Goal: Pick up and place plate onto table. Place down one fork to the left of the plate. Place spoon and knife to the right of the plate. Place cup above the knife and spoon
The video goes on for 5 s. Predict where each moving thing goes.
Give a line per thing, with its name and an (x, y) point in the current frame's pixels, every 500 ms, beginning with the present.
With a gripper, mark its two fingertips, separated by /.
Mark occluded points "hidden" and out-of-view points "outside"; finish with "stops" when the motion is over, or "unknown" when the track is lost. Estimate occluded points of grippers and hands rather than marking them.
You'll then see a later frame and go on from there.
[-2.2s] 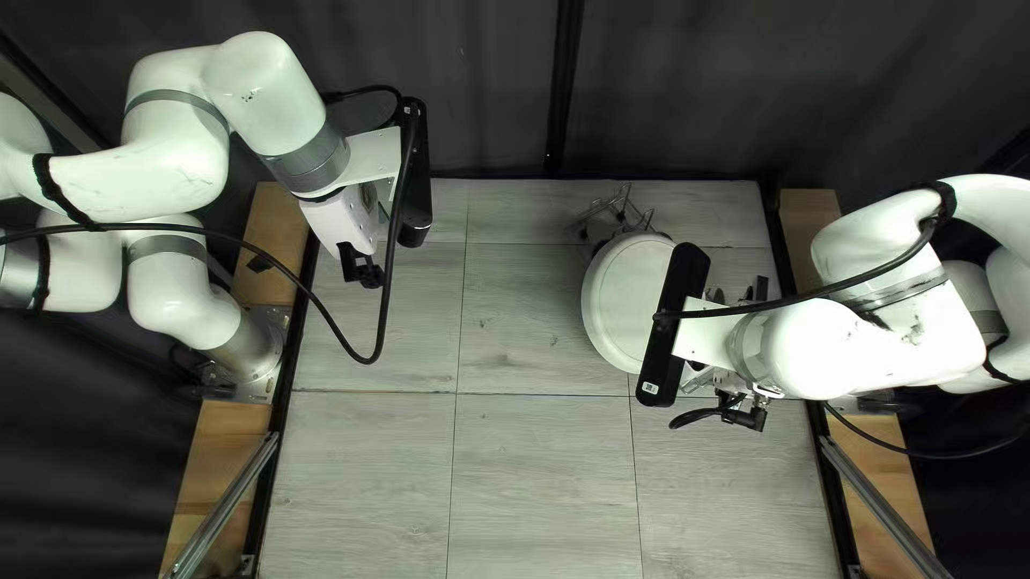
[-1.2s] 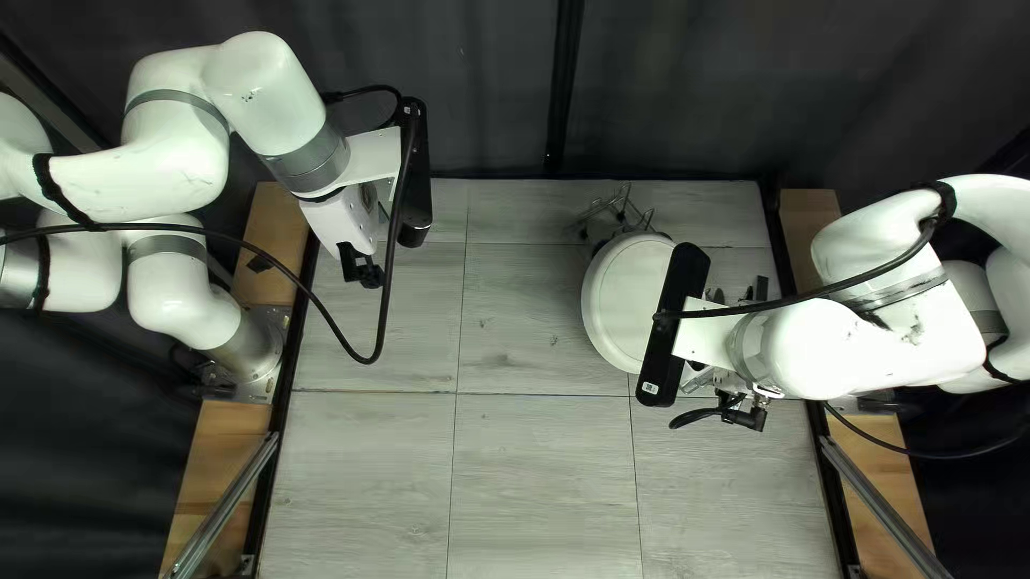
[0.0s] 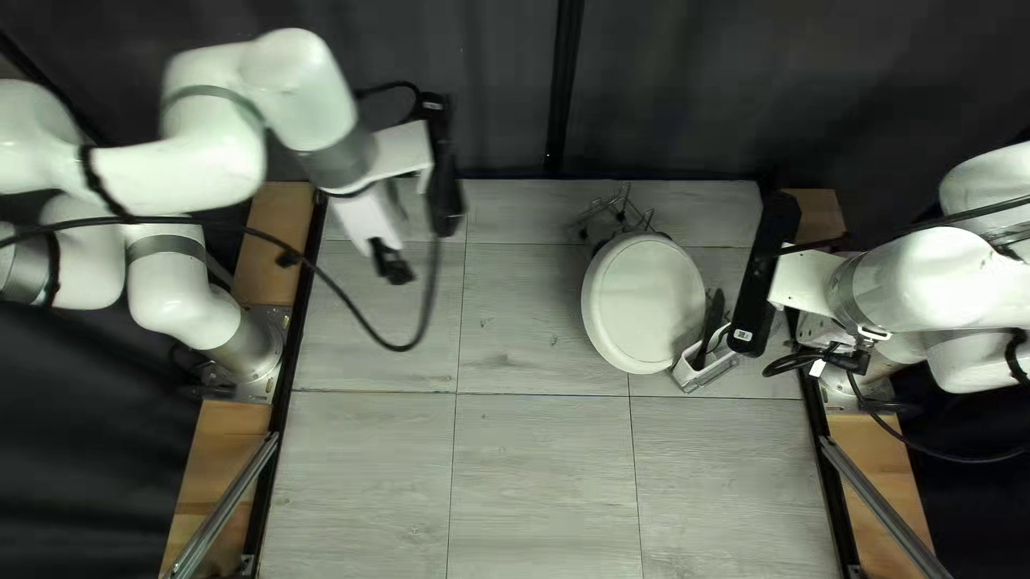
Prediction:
cream plate: (644, 304) (644, 304) (644, 304) (644, 304) (644, 304) (644, 304) (646, 296) (649, 282) (649, 269) (644, 257) (635, 230)
wire dish rack with white caddy: (650, 289) (650, 289) (650, 289) (650, 289) (650, 289) (650, 289) (648, 283) (643, 272) (630, 265) (608, 267) (608, 267)
black spoon: (710, 328) (710, 328) (710, 328) (710, 328) (710, 328) (710, 328) (703, 322) (691, 310) (679, 306) (672, 314) (674, 314)
silver fork: (716, 341) (716, 341) (716, 341) (716, 341) (716, 341) (716, 341) (711, 335) (700, 323) (690, 314) stops
black knife: (705, 330) (705, 330) (705, 330) (705, 330) (705, 330) (705, 330) (698, 322) (687, 307) (672, 300) (662, 308) (671, 314)
robot's left gripper: (390, 220)/(394, 276) (442, 236)/(462, 287) (461, 246)/(494, 287) (523, 258)/(560, 288) (550, 277)/(584, 304) (577, 285)/(611, 311) (596, 290)/(627, 319) (623, 301)/(627, 305) (624, 291)/(626, 293) (624, 299)/(625, 301) (613, 273)/(613, 273)

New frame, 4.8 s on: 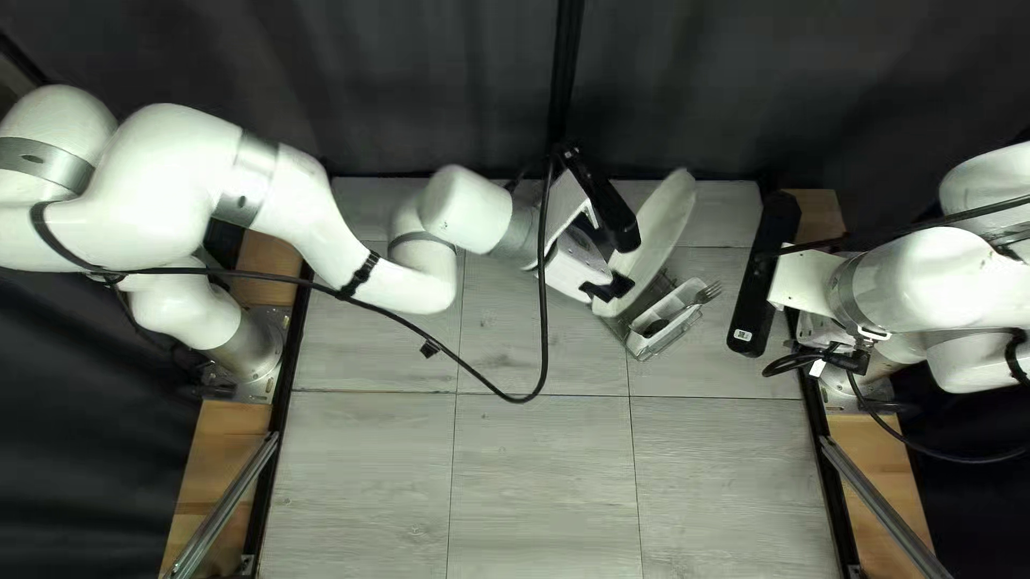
cream plate: (644, 243) (602, 234) (542, 266) (531, 342) (534, 379) (513, 386) (504, 380) (511, 380) (521, 390) (531, 404) (532, 408)
robot's left gripper: (620, 283)/(620, 284) (562, 266)/(562, 266) (481, 326)/(481, 326) (486, 387)/(486, 387) (483, 419)/(483, 419) (482, 436)/(482, 436) (471, 428)/(471, 428) (473, 423)/(473, 423) (490, 436)/(490, 436) (504, 431)/(491, 480) (497, 423)/(482, 480)

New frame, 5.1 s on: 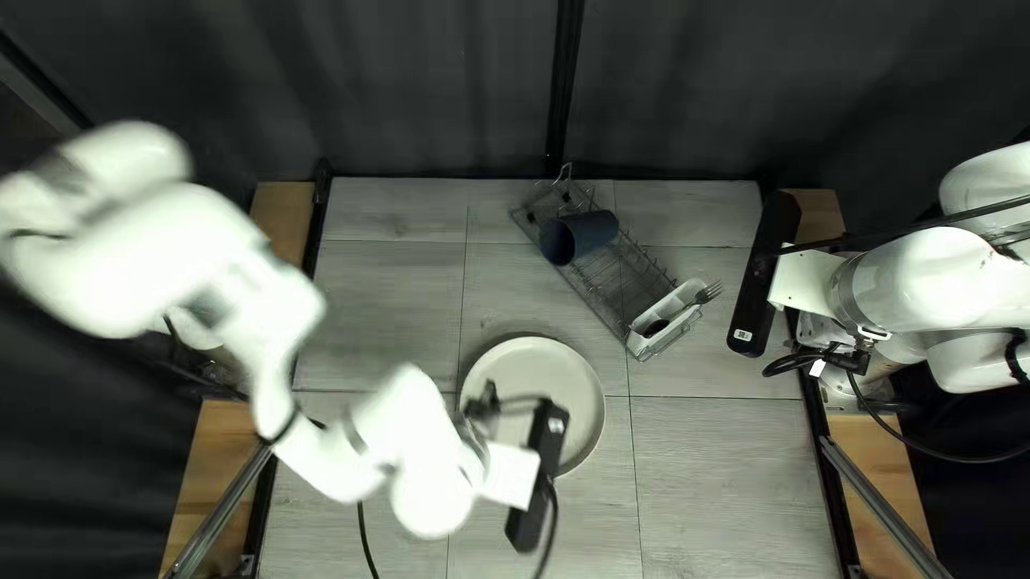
dark blue cup: (578, 236) (578, 236) (578, 236) (578, 236) (578, 236) (568, 236) (542, 236) (516, 236) (505, 262) (503, 277) (507, 281)
robot's left gripper: (491, 406)/(476, 465) (505, 296)/(494, 356) (528, 246)/(515, 303) (556, 204)/(539, 254) (569, 225)/(569, 225) (567, 215)/(567, 215) (549, 199)/(549, 199) (526, 211)/(526, 211) (506, 236)/(506, 236) (508, 245)/(508, 245) (520, 228)/(505, 271)

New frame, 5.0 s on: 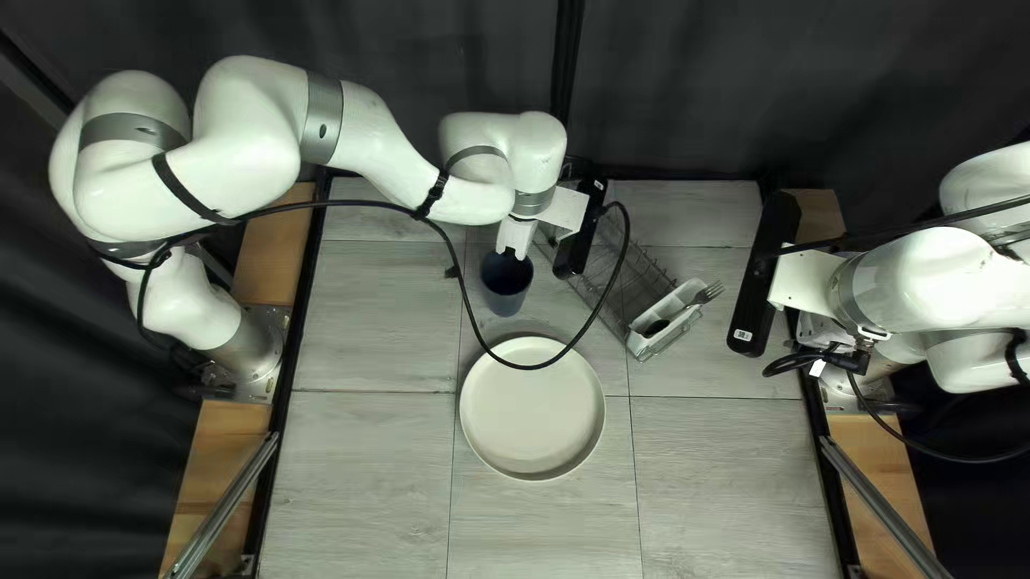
robot's left gripper: (518, 235)/(507, 265) (507, 204)/(495, 251) (453, 163)/(454, 217) (425, 152)/(435, 207) stops
robot's right gripper: (798, 344)/(815, 277) (798, 344)/(815, 277) (798, 344)/(815, 277) (798, 344)/(815, 277) (797, 346)/(814, 278) (773, 370)/(782, 311) (773, 370)/(781, 311) (773, 369)/(780, 309) (742, 368)/(740, 304) (690, 376)/(675, 316) (663, 344)/(663, 344)

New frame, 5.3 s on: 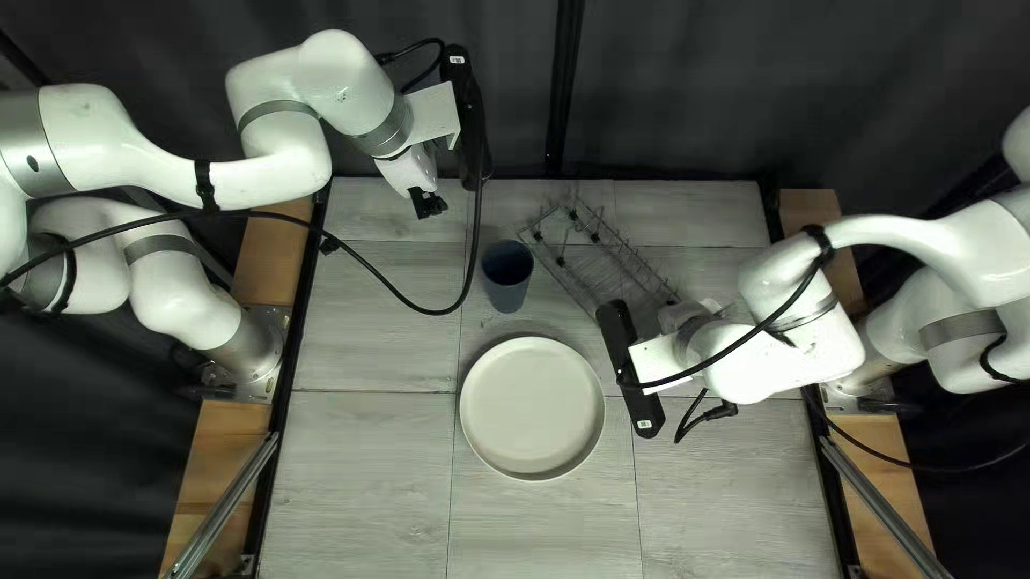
black spoon: hidden (689, 306) hidden hidden hidden hidden (658, 500) (638, 492) (629, 487) (615, 488) hidden
robot's right gripper: (670, 334)/(670, 334) (709, 296)/(709, 296) (764, 281)/(764, 281) (779, 411)/(779, 411) (765, 460)/(765, 460) (719, 480)/(719, 480) (658, 463)/(658, 463) (646, 459)/(646, 459) (659, 469)/(626, 418) (663, 445)/(640, 391) (639, 481)/(626, 419)

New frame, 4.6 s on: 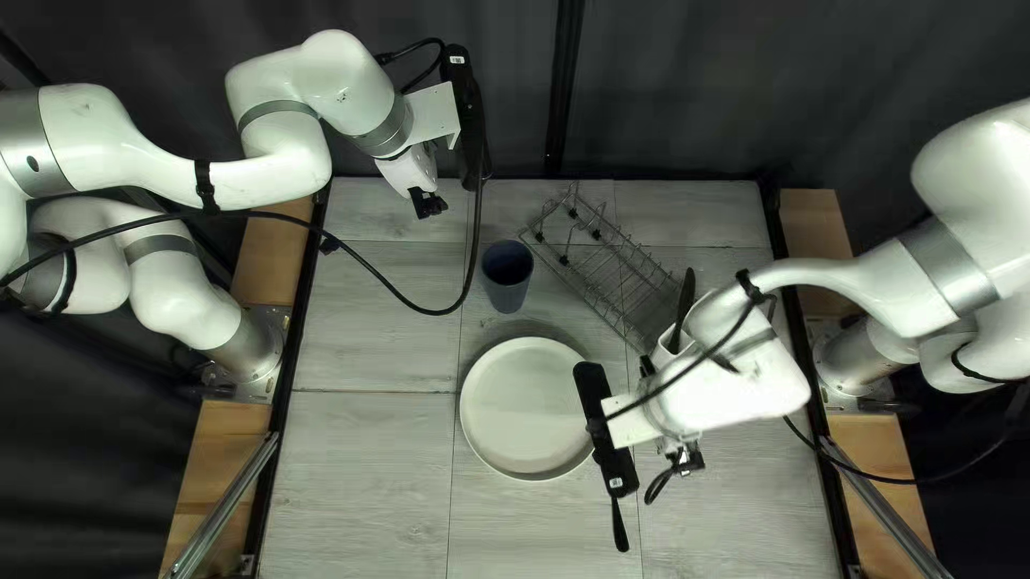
cream plate: (533, 409) (533, 409) (532, 409) (530, 412) (513, 418) (491, 455) (486, 476) stops
robot's right gripper: (666, 447)/(646, 391) (638, 483)/(625, 421) (570, 523)/(559, 463) (538, 487)/(538, 487) (527, 499)/(527, 499) (502, 566)/(498, 544) (565, 570)/(549, 508) (642, 544)/(618, 479) (664, 534)/(613, 490) (662, 512)/(605, 486) (649, 490)/(593, 475)

